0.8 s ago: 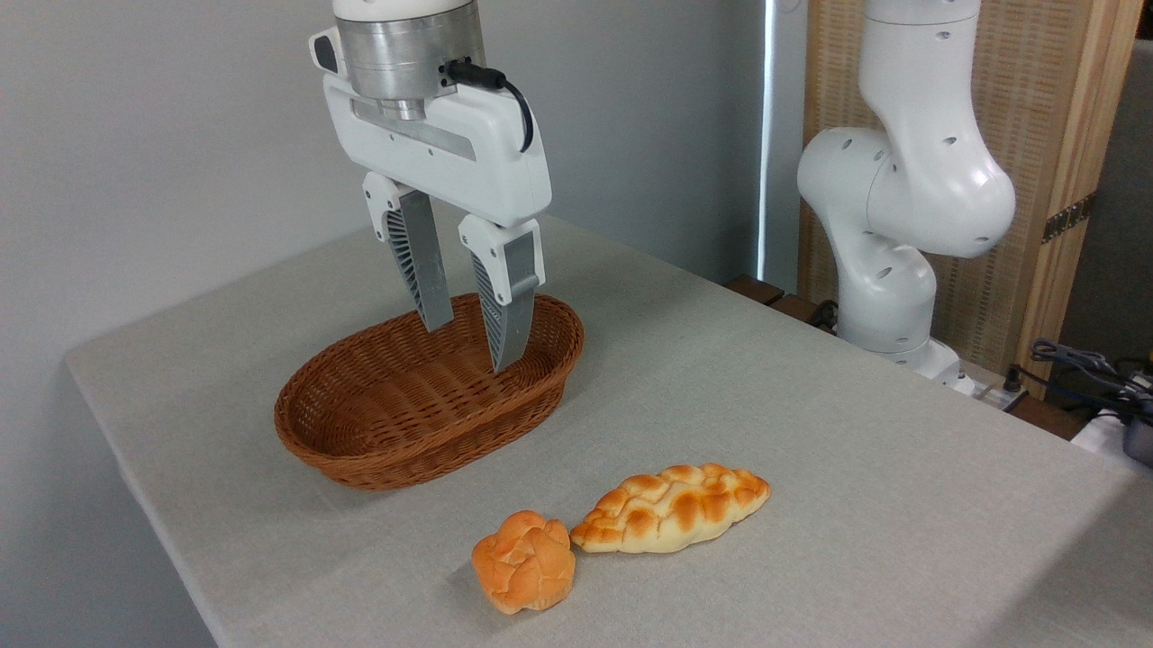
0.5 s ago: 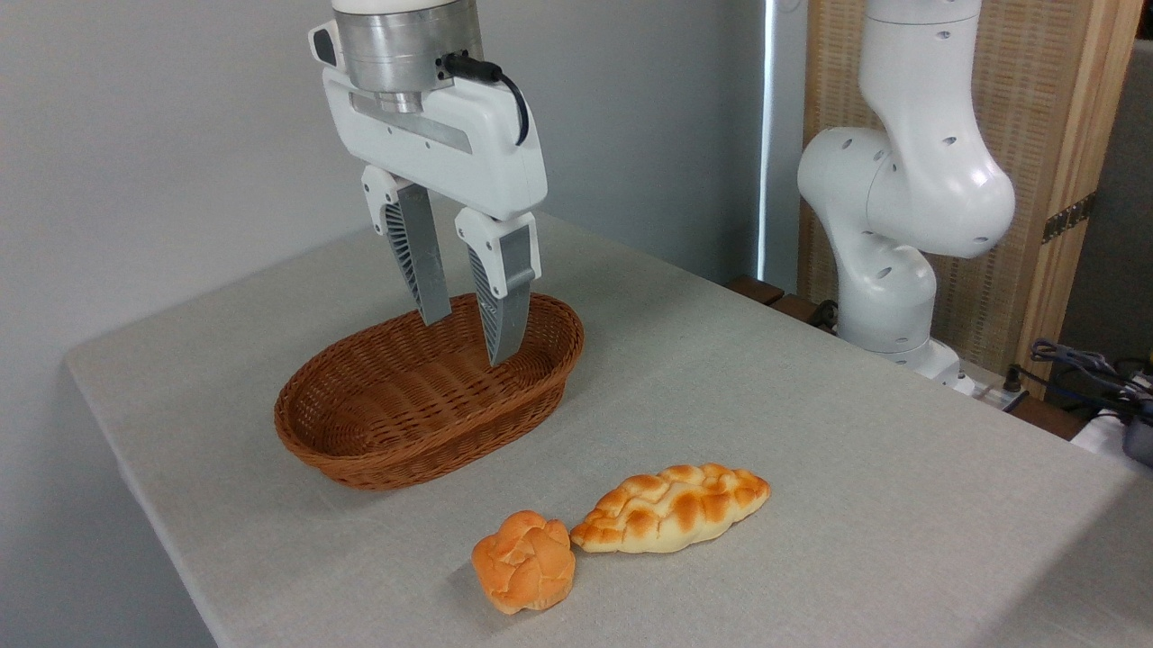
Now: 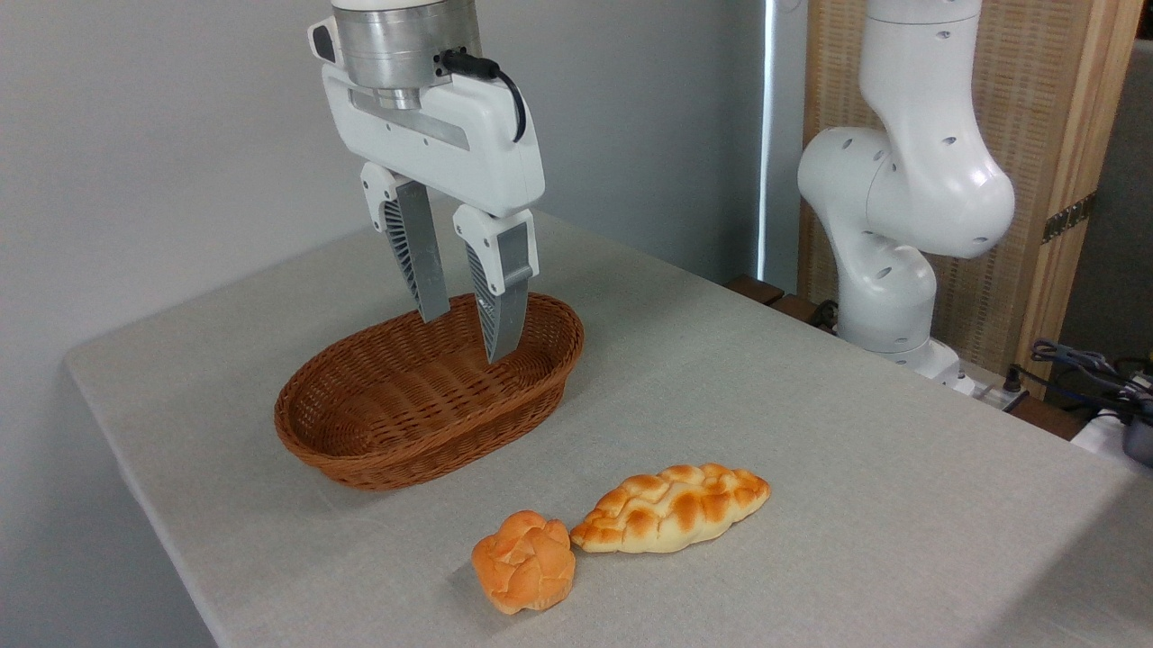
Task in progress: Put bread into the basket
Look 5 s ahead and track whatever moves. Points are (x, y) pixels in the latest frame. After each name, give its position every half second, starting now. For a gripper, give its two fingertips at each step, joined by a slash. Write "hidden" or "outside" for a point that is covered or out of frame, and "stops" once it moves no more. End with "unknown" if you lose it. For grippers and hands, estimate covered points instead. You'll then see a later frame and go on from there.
long braided bread: (672, 509) (672, 509) (672, 509) (672, 509) (672, 509) (672, 509) (672, 509) (667, 489) (629, 447) (484, 364) (402, 378)
robot gripper: (432, 319)/(499, 358) (471, 340)/(523, 386) (531, 384)/(574, 436) (635, 454)/(676, 509) (661, 473)/(702, 529) (661, 477)/(703, 532) (670, 489)/(700, 528) (666, 466)/(691, 499) (628, 420)/(651, 448) (488, 340)/(509, 364) (407, 355)/(425, 378)

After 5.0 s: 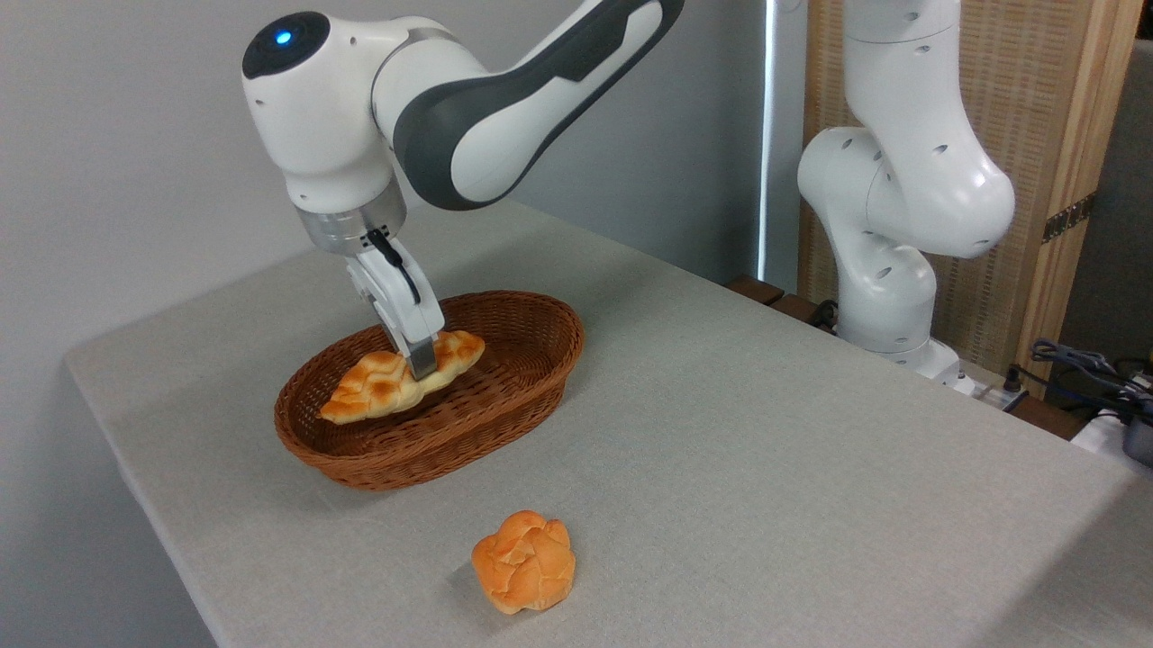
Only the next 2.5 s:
long braided bread: (402, 378) (409, 388) (416, 397) stops
robot gripper: (407, 355)/(425, 378) (397, 339)/(425, 372) (388, 323)/(424, 366) (397, 311)/(447, 356) (416, 306)/(475, 347) (434, 306)/(492, 346)

